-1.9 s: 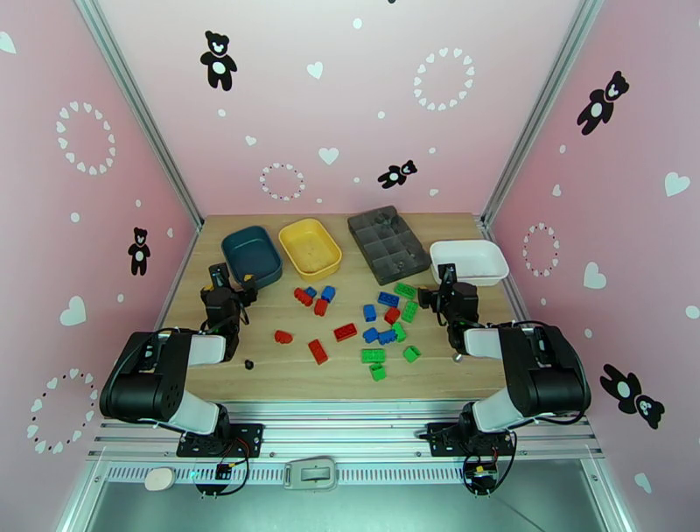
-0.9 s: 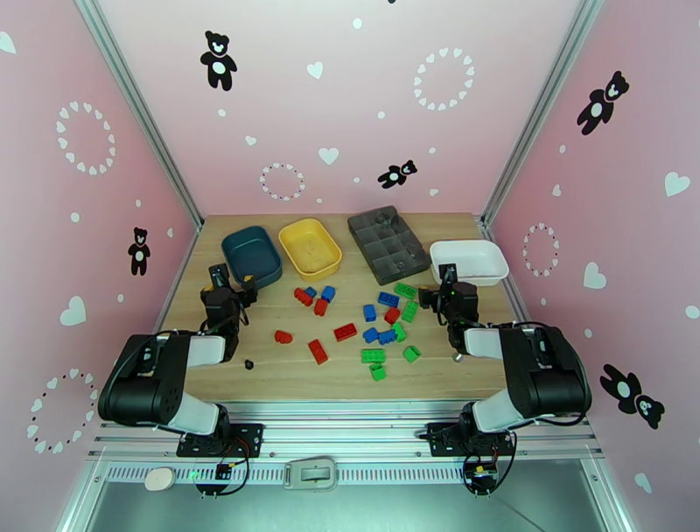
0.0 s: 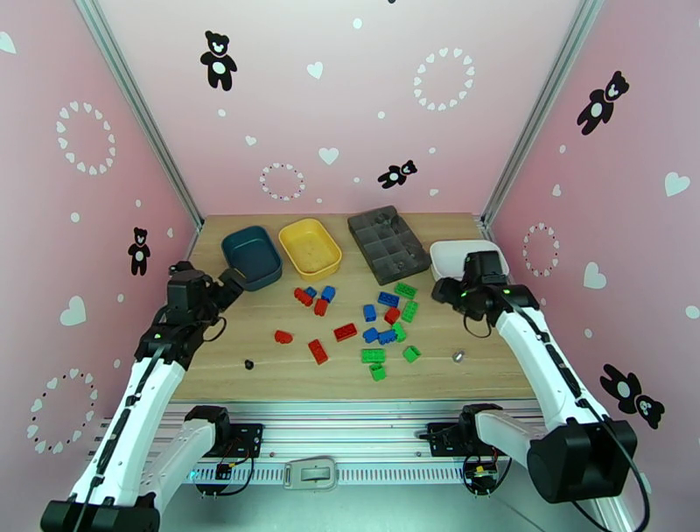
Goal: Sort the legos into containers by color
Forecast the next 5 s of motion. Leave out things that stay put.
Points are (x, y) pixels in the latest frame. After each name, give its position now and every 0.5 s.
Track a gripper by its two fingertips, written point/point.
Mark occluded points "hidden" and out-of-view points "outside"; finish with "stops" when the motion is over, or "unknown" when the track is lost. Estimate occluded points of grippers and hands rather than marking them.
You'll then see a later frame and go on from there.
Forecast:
long red lego brick: (317, 351) (317, 351) (317, 351) (317, 351) (318, 352) (310, 337) (290, 314) (266, 293) (247, 276) stops
left gripper: (184, 271)/(235, 279) (243, 296)/(286, 315) (278, 326)/(313, 332) (295, 349)/(325, 341) (306, 356)/(327, 348) (301, 340)/(317, 334) (280, 316)/(297, 308) (254, 293)/(274, 282) (236, 281)/(259, 267) (254, 314)/(279, 301) (271, 346)/(299, 334)
right gripper: (437, 291)/(485, 291) (397, 332)/(437, 333) (359, 343)/(395, 340) (356, 339)/(392, 334) (366, 339)/(402, 335) (364, 325)/(400, 321) (356, 313)/(391, 309) (347, 308)/(381, 305) (340, 306)/(374, 303) (343, 316)/(378, 312) (347, 325)/(382, 322)

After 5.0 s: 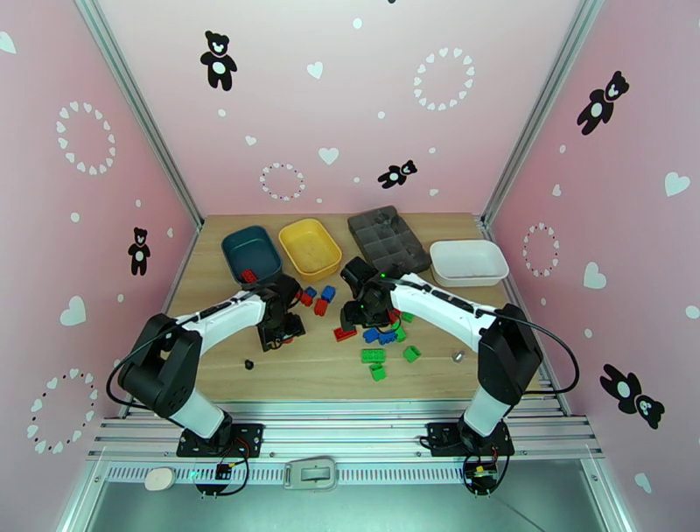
rounded red lego brick: (284, 337) (292, 332) (291, 331) (270, 285) (251, 270) hidden (265, 268) (265, 268) (265, 268) (265, 268) hidden
long red lego brick: (345, 332) (345, 332) (345, 332) (345, 332) (345, 332) (345, 332) (345, 332) (342, 332) (338, 333) (330, 324) (272, 280)
left gripper: (271, 346)/(299, 334) (282, 333)/(305, 323) (284, 331)/(299, 325) (262, 286)/(276, 279) (237, 273)/(257, 261) (255, 286)/(281, 273) (311, 314)/(337, 315) (325, 323)/(348, 327) (327, 326)/(346, 331) (323, 320)/(339, 323) (264, 280)/(280, 275)
right gripper: (347, 325)/(382, 322) (348, 325)/(383, 322) (351, 324)/(386, 322) (339, 313)/(373, 313) (322, 300)/(356, 300) (333, 307)/(367, 307) (366, 323)/(402, 326) (376, 331)/(414, 335) (381, 337)/(418, 342) (377, 336)/(415, 342) (320, 302)/(354, 303)

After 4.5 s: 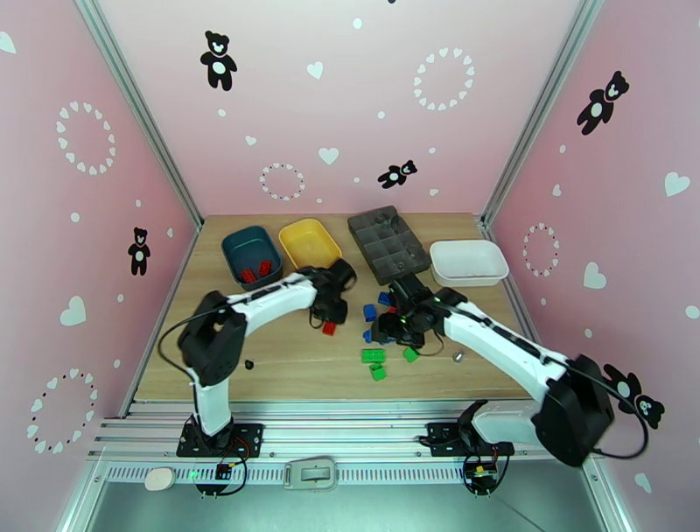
long red lego brick: (330, 324) (272, 280) (253, 271) hidden hidden hidden hidden hidden hidden (253, 275) (253, 275)
stepped red lego brick: hidden (303, 297) (303, 297) (303, 297) (303, 297) (303, 297) (297, 292) (280, 280) (263, 269) (255, 261) (258, 259)
left gripper: (323, 320)/(339, 323) (264, 280)/(280, 275) (240, 265)/(262, 253) (255, 283)/(281, 271) (275, 298)/(300, 286) (290, 305)/(312, 293) (287, 297)/(305, 286) (270, 285)/(287, 274) (254, 272)/(269, 263) (243, 265)/(261, 255) (252, 271)/(275, 260)
right gripper: (377, 336)/(415, 342) (320, 302)/(354, 303) (328, 297)/(362, 299) (342, 306)/(376, 307) (352, 312)/(386, 314) (358, 315)/(392, 317) (353, 313)/(387, 315) (341, 308)/(375, 309) (330, 302)/(364, 303) (325, 301)/(359, 302) (334, 307)/(369, 309)

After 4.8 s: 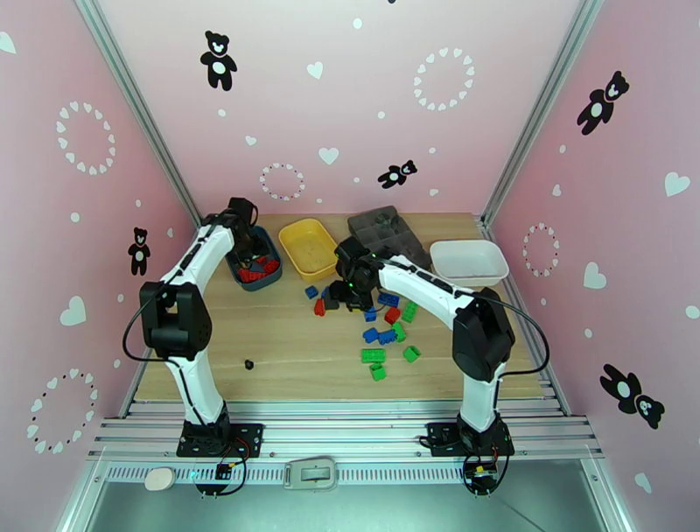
small red lego brick: (320, 308) (320, 308) (320, 308) (320, 308) (299, 290) (272, 273) (256, 263) (264, 263) stops
left gripper: (243, 266)/(266, 253) (265, 279)/(288, 271) (288, 293)/(310, 289) (311, 306)/(331, 306) (290, 290)/(307, 288) (261, 275)/(279, 268) (239, 267)/(261, 256) (268, 287)/(294, 277) (302, 315)/(331, 305) (294, 317)/(323, 305) (285, 319)/(314, 305)
right gripper: (329, 304)/(363, 305) (342, 311)/(377, 313) (355, 318)/(392, 321) (369, 325)/(406, 329) (342, 311)/(378, 313) (321, 298)/(356, 299) (331, 295)/(366, 297) (362, 321)/(398, 323) (371, 364)/(406, 360) (369, 378)/(397, 371) (370, 375)/(387, 370)

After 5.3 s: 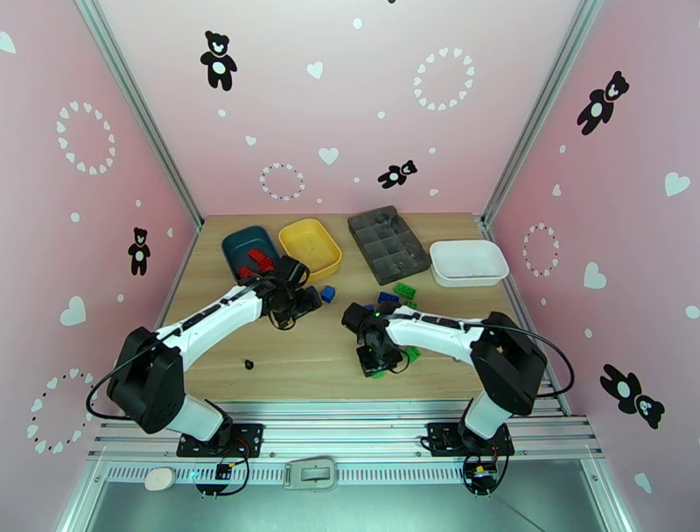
small green lego brick: (376, 370) (408, 309) (439, 271) (450, 271) hidden (451, 267) stops
small green lego brick: (411, 354) (411, 354) (411, 354) (411, 354) (411, 354) (411, 354) hidden (411, 354) (423, 336) (447, 294) (451, 266)
left gripper: (287, 317)/(316, 303) (314, 289)/(343, 274) (356, 288)/(383, 277) (374, 294)/(400, 286) (339, 296)/(369, 285) (324, 308)/(353, 297) (324, 309)/(353, 298) (322, 311)/(351, 300) (342, 302)/(370, 291) (382, 285)/(409, 273) (384, 281)/(411, 269)
right gripper: (369, 371)/(385, 367) (402, 306)/(417, 310) (433, 267)/(447, 274) (441, 255)/(464, 269) (424, 275)/(452, 287) (409, 347)/(436, 357) (401, 355)/(428, 362) (400, 349)/(422, 355) (415, 331)/(431, 336) (441, 289)/(456, 295) (448, 258)/(464, 267)

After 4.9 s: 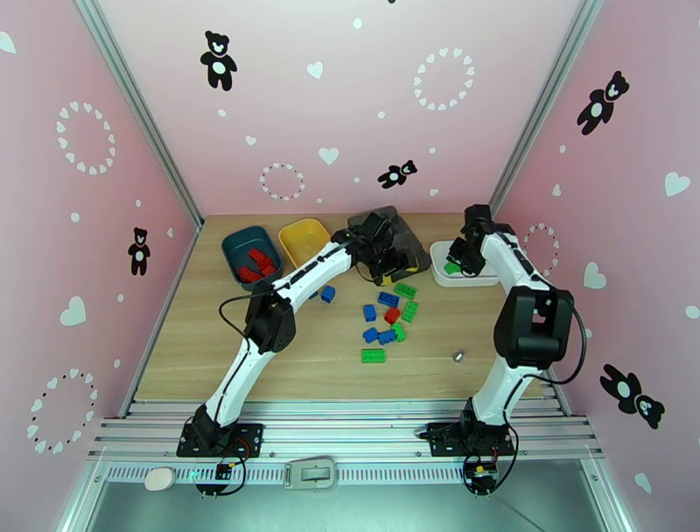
small green lego brick: (454, 267) (439, 261) (440, 260) (441, 259) (442, 258) (442, 258) (442, 258) (442, 258) hidden (442, 258) (442, 258)
long green lego brick: (373, 356) (373, 356) (373, 356) (373, 356) (373, 356) hidden (372, 349) (383, 334) (426, 288) (453, 264) (466, 275)
left gripper: (385, 281)/(412, 269) (378, 280)/(407, 268) (351, 293)/(380, 280) (324, 305)/(353, 292) (297, 317)/(326, 304) (280, 318)/(309, 301) (280, 318)/(310, 302) (304, 307)/(333, 293) (360, 286)/(387, 272) (374, 279)/(400, 264) (365, 286)/(393, 274)
right gripper: (448, 261)/(463, 268) (444, 250)/(467, 264) (419, 286)/(444, 293) (394, 323)/(421, 323) (370, 359)/(398, 353) (366, 361)/(390, 352) (363, 349)/(380, 343) (375, 334)/(392, 330) (417, 284)/(435, 284) (443, 262)/(460, 261) (436, 259)/(466, 259)

